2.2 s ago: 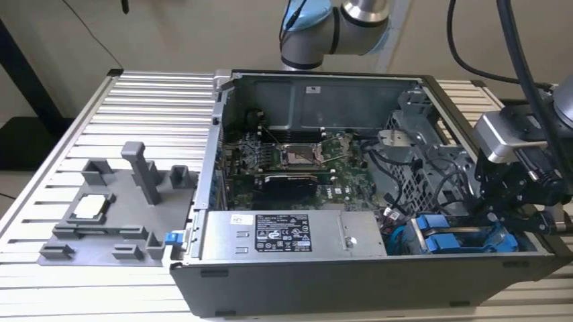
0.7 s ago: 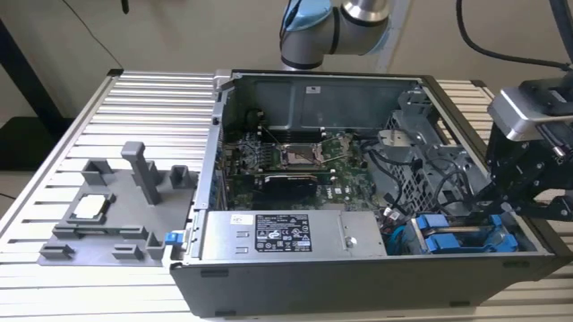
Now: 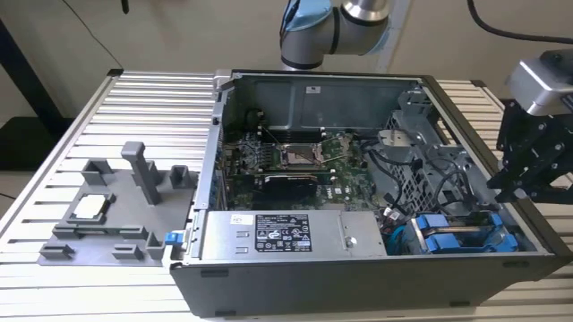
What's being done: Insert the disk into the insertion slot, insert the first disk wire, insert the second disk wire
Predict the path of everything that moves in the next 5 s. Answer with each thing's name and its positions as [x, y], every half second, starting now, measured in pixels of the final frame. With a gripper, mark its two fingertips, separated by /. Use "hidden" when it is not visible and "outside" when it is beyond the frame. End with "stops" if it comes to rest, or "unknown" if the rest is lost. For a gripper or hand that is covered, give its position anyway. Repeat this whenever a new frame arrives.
gripper: [499, 183]/[507, 195] [501, 180]/[509, 192] [501, 179]/[509, 191] [492, 169]/[500, 180] [482, 156]/[489, 166] [474, 146]/[481, 156] [463, 144]/[469, 154] [447, 144]/[453, 154] [432, 145]/[437, 155] [418, 145]/[423, 155] [417, 147]/[422, 156]

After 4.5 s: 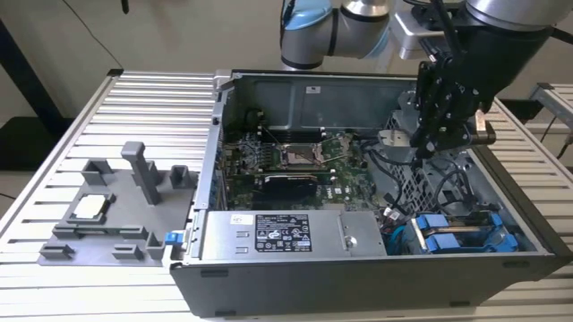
gripper: [418, 145]/[423, 155] [417, 147]/[422, 156] [418, 148]/[423, 158] [417, 150]/[423, 159] [417, 153]/[423, 162] [416, 154]/[422, 163] [414, 157]/[420, 165] stops

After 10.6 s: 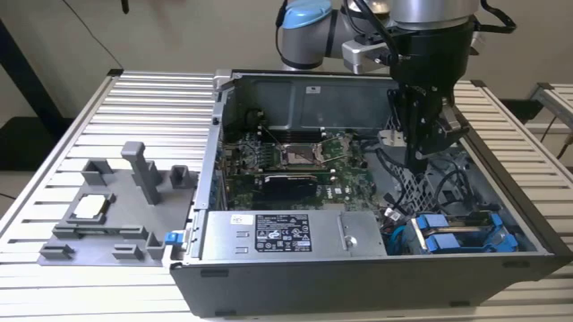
black disk cable: [394, 172] [397, 173] [400, 174] [403, 174] [406, 175] [411, 176] [415, 178] [420, 181] [423, 182] [426, 183] [428, 183]
gripper: [415, 167]/[417, 169] [418, 170]/[420, 172] [422, 174]/[424, 177] [427, 179]/[429, 182] [432, 185]/[435, 188] [438, 190]/[441, 193] [444, 195]/[447, 199] [451, 201]/[454, 205] [457, 206]/[460, 210] [460, 208]/[463, 211] [456, 202]/[459, 206]

